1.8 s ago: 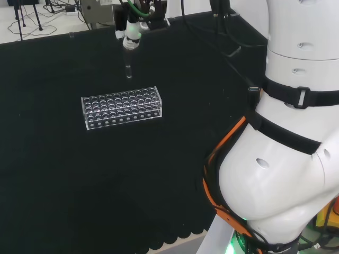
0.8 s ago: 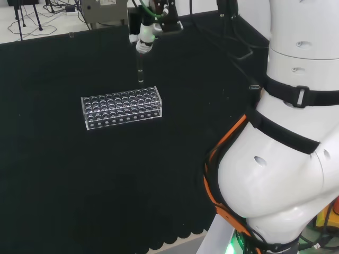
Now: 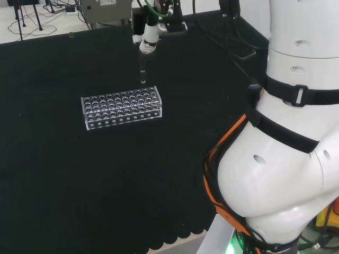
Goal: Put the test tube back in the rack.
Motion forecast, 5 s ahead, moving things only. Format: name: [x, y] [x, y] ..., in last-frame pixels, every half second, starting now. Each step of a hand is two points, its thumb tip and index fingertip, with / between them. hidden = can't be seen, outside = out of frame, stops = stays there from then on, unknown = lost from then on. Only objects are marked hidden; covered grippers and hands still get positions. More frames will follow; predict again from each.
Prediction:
clear glass test tube: [142, 63] [141, 68] [141, 68] [139, 69] [138, 71] [136, 75] [134, 79] [136, 78] [136, 74] stops
black and white robot hand: [145, 51]/[140, 42] [144, 56]/[139, 46] [145, 56]/[139, 46] [143, 57]/[137, 47] [142, 59]/[136, 49] [140, 63]/[134, 55] [137, 68]/[131, 60] [138, 67]/[132, 58] [139, 63]/[133, 55] stops

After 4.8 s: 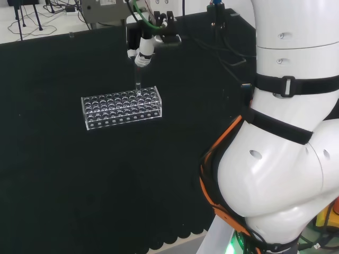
clear glass test tube: [138, 76] [138, 77] [138, 78] [138, 79] [138, 80] [138, 80] [137, 79] [137, 80] [137, 82] [137, 85] [139, 89]
black and white robot hand: [140, 65]/[135, 56] [140, 65]/[135, 57] [141, 67]/[135, 58] [140, 68]/[135, 60] [141, 70]/[135, 61] [140, 69]/[134, 61] [139, 68]/[133, 60] [139, 70]/[133, 61] [139, 72]/[133, 63] [138, 76]/[132, 67] [140, 79]/[134, 71]

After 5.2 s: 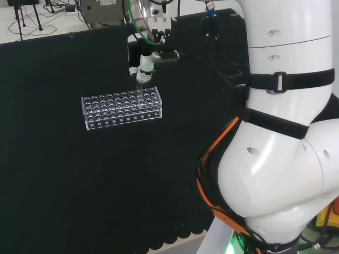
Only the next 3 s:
clear glass test tube: [140, 91] [140, 91] [138, 94] [134, 99] stops
black and white robot hand: [142, 81]/[136, 72] [143, 81]/[137, 73] [140, 86]/[134, 78] [135, 91]/[129, 83] [128, 86]/[121, 73] [122, 74]/[114, 58] [121, 55]/[113, 36]

